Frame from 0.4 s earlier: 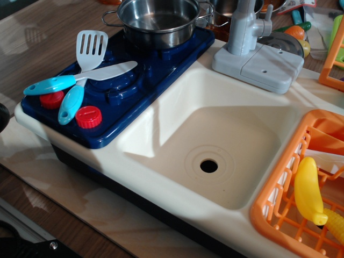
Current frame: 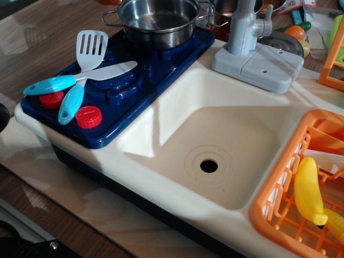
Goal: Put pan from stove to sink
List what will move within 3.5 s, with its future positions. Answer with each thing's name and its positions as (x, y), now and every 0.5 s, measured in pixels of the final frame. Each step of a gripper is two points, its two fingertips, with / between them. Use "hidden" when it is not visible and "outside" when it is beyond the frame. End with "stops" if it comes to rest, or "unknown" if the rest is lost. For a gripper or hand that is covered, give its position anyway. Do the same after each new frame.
steel pan with two handles: (159, 22) (159, 22) (159, 22) (159, 22) (158, 21) (150, 18) (160, 24) (172, 31)
black robot gripper: outside outside (158, 45)/(149, 19) (157, 47)/(149, 22) (152, 51)/(149, 30) (152, 48)/(151, 33) (177, 59)/(176, 45) (201, 71)/(200, 56)

